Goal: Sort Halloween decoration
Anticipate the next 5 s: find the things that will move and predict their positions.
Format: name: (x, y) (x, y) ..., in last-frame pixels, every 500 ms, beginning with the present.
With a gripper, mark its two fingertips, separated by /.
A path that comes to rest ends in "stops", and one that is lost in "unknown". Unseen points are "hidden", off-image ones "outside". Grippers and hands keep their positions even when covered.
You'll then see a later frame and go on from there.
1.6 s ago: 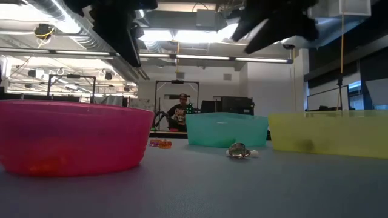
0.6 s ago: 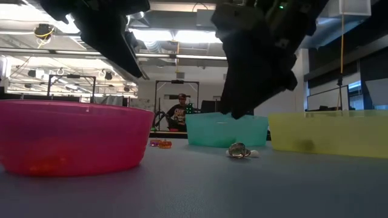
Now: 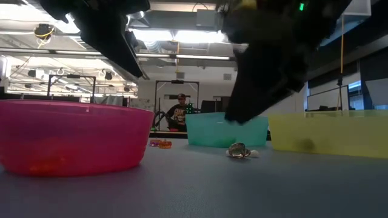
silver ring: (238, 151) (238, 151) (238, 151) (236, 151) (235, 151) hidden hidden hidden hidden (224, 102) (266, 62)
small white toy bone: (250, 154) (250, 154) (250, 154) (287, 153) (303, 151) stops
small white toy bone: (234, 153) hidden hidden (200, 148) (181, 147) (175, 146) stops
robot's right gripper: (226, 113)/(237, 115) (229, 146)/(237, 143) (232, 149)/(240, 145) (237, 151)/(242, 148) (232, 148)/(238, 146) (230, 151)/(238, 147) (229, 151)/(237, 148) (230, 150)/(234, 148) (230, 150)/(234, 149) (220, 94)/(221, 94) (279, 63)/(275, 60)

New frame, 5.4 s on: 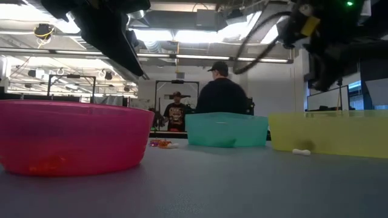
robot's left gripper: (142, 74)/(139, 71) (144, 74)/(141, 71) (149, 78)/(148, 75) (158, 87)/(163, 85) (159, 97)/(163, 93) (135, 111)/(137, 109) (127, 130)/(128, 129) (121, 140)/(121, 140) (117, 145)/(117, 145) (119, 145)/(120, 145) (124, 142)/(124, 142)
robot's right gripper: (322, 83)/(318, 80) (330, 86)/(325, 82) (330, 89)/(320, 80) (329, 90)/(318, 80) stops

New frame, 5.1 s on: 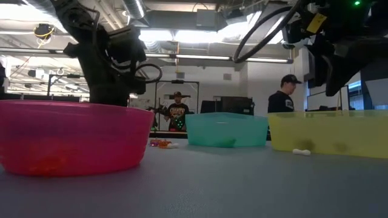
robot's left gripper: (126, 139)/(126, 139) (129, 97)/(129, 97) (43, 71)/(43, 71) (21, 94)/(19, 94) (23, 99)/(13, 102) (28, 102)/(18, 105) (29, 103)/(20, 106) (31, 104)/(22, 107) (33, 105)/(24, 108) stops
robot's right gripper: (328, 90)/(318, 81) (315, 66)/(307, 62) (295, 60)/(290, 61) (271, 48)/(270, 54) (257, 51)/(268, 61) (268, 105)/(282, 104) (278, 129)/(291, 122) (283, 147)/(295, 136) (288, 149)/(296, 137) (305, 148)/(309, 136) (297, 147)/(298, 137)

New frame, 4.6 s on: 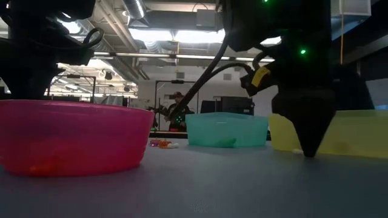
small white toy bone: (301, 152) (301, 152) (301, 152) (306, 153) (315, 155) (323, 156) (327, 157) stops
robot's right gripper: (306, 149)/(309, 137) (299, 148)/(298, 138) (303, 154)/(296, 147) (304, 152)/(296, 147) (310, 152)/(301, 146) (338, 157)/(319, 153) (338, 150)/(319, 144) (331, 131)/(310, 127) (341, 151)/(315, 145) (342, 152)/(312, 145) (330, 150)/(302, 142)

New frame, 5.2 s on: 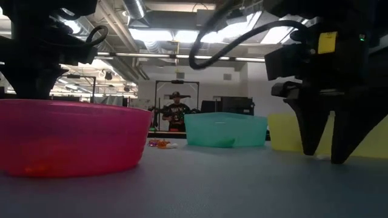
robot's left gripper: (40, 107)/(32, 110) (40, 107)/(32, 110) (40, 107)/(32, 110) (40, 107)/(32, 110) (40, 107)/(32, 110) (40, 107)/(32, 110) (40, 107)/(32, 110) (40, 107)/(26, 111) (83, 81)/(75, 80) (147, 79)/(152, 74) (139, 90)/(143, 89)
robot's right gripper: (333, 159)/(307, 150) (335, 162)/(324, 159) (333, 162)/(328, 161) (322, 132)/(318, 131) (342, 57)/(337, 60) outside outside outside outside outside outside

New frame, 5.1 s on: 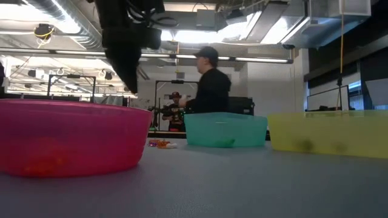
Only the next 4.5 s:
robot's left gripper: (135, 93)/(136, 92) (128, 97)/(121, 95) (105, 122)/(96, 122) (108, 134)/(99, 136) (102, 142)/(92, 144) (101, 142)/(95, 143) stops

